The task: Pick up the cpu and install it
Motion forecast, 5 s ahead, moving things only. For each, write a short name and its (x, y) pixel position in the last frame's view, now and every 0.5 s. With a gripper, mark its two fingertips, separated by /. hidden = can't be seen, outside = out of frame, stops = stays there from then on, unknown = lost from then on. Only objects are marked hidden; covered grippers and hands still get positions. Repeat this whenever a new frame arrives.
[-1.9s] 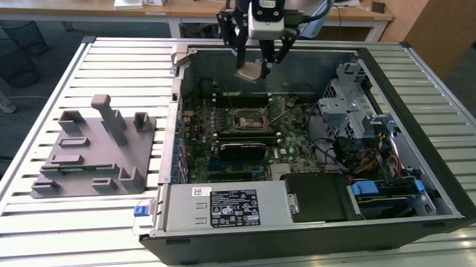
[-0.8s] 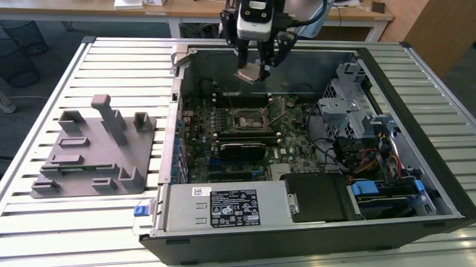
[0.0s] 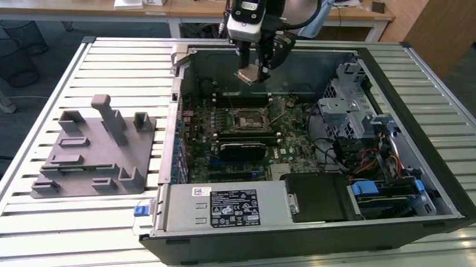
gripper: (260, 84)/(245, 73) (259, 85)/(245, 74) (259, 87)/(246, 74) (258, 88)/(247, 75) (257, 89)/(248, 76) (256, 90)/(249, 76) (255, 91)/(250, 77) (254, 92)/(250, 78) (253, 91)/(249, 77) (253, 92)/(248, 79) (252, 95)/(248, 81)

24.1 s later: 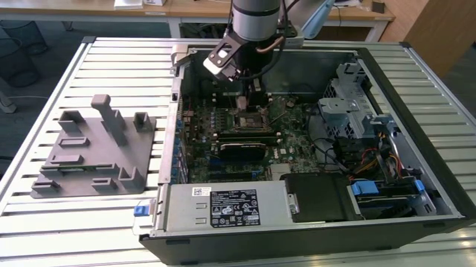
square silver CPU chip: (246, 103) (247, 104) (247, 105) (247, 106) (248, 107) (248, 109) (248, 110) (248, 112) (248, 114) stops
gripper: (250, 114)/(247, 101) (250, 116)/(246, 102) (250, 117)/(246, 103) (250, 117)/(247, 104) (250, 118)/(247, 104) (251, 119)/(248, 106) (251, 121)/(248, 108) (251, 123)/(248, 110) (251, 124)/(249, 112) stops

